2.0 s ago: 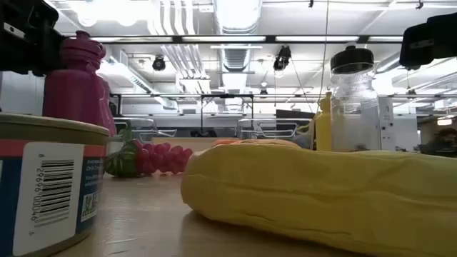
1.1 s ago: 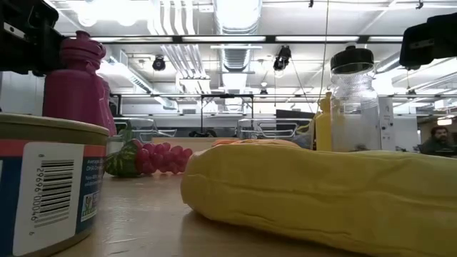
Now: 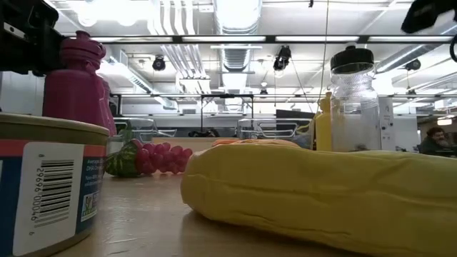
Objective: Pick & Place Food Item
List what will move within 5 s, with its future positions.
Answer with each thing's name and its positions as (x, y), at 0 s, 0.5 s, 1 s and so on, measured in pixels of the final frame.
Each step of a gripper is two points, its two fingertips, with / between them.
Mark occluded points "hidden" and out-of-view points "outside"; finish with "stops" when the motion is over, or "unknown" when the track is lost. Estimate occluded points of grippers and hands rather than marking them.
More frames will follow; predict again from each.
robot's right gripper: outside outside outside outside outside outside outside outside outside outside/(345, 5) (350, 10)/(348, 23)

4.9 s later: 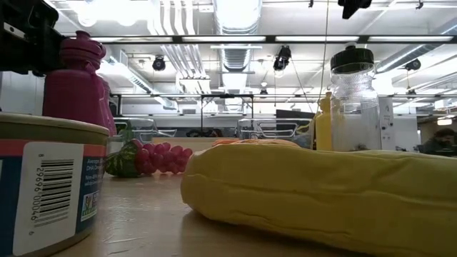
clear bottle with black cap: (354, 115) (354, 115) (354, 115) (354, 115) (354, 115) (354, 115) (354, 115) (350, 111) (346, 105) (334, 84) (320, 59)
robot's right gripper: (350, 4)/(347, 18) (349, 35)/(348, 45) (350, 44)/(349, 53) (348, 47)/(346, 54) (348, 49)/(347, 53) (347, 49)/(347, 53) (347, 49)/(347, 53) (347, 48)/(347, 52) (340, 39)/(342, 44) (342, 22)/(344, 27) outside

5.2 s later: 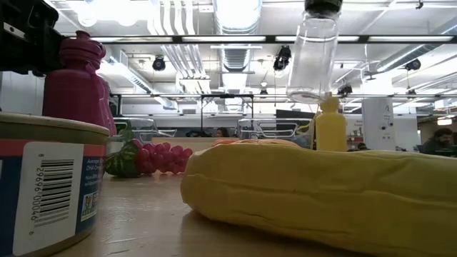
clear bottle with black cap: (315, 49) (286, 47) (280, 87) (279, 112) (278, 119) (277, 120) (278, 123) stops
robot's right gripper: outside outside/(295, 5) (281, 47)/(283, 49) (277, 73)/(279, 75) (272, 75)/(275, 77) (273, 78)/(276, 80) (275, 82)/(277, 83) (274, 84)/(278, 86) (272, 71)/(278, 74) (282, 22)/(286, 27) outside

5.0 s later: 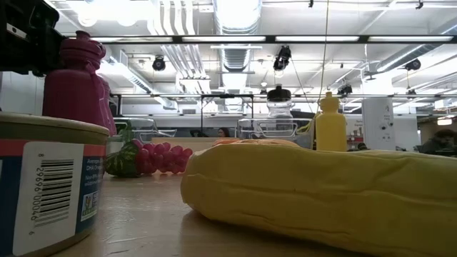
robot's left gripper: (104, 52)/(104, 51) (104, 32)/(103, 31) outside outside outside (146, 3)/(145, 2) (163, 38)/(163, 38) (161, 53)/(161, 52) (164, 88)/(164, 88) (162, 108)/(164, 107) (157, 115)/(167, 113)

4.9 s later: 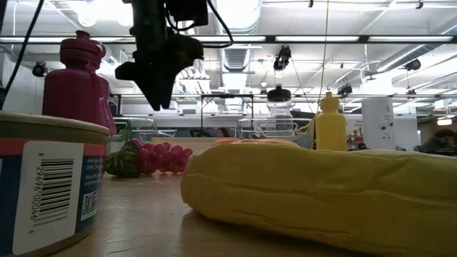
red grapes with green leaf: (149, 158) (148, 159) (148, 159) (149, 159) (154, 156) (168, 137) (160, 93) (151, 89) (142, 112) (134, 135) (131, 151)
robot's left gripper: (157, 112)/(166, 109) (160, 138)/(170, 135) (163, 149)/(171, 147) (164, 148)/(171, 146) (168, 147)/(168, 147) (180, 105)/(180, 105) (169, 59)/(169, 59) (150, 56)/(150, 56) (134, 90)/(134, 90) (140, 120)/(140, 120) (135, 137)/(135, 137)

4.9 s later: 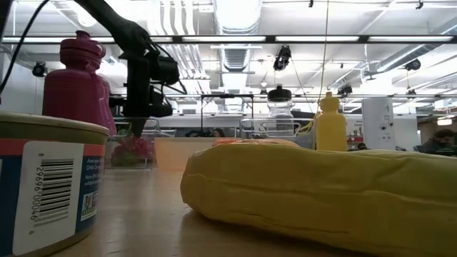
robot's left gripper: (137, 137)/(137, 137) (134, 137)/(134, 137) (130, 135)/(137, 138) (140, 107)/(149, 107) (145, 55)/(152, 51) (152, 27)/(155, 19) (151, 24)/(154, 15) stops
robot's right gripper: outside outside outside outside outside outside outside outside outside (356, 25)/(357, 26) (370, 60)/(371, 60)

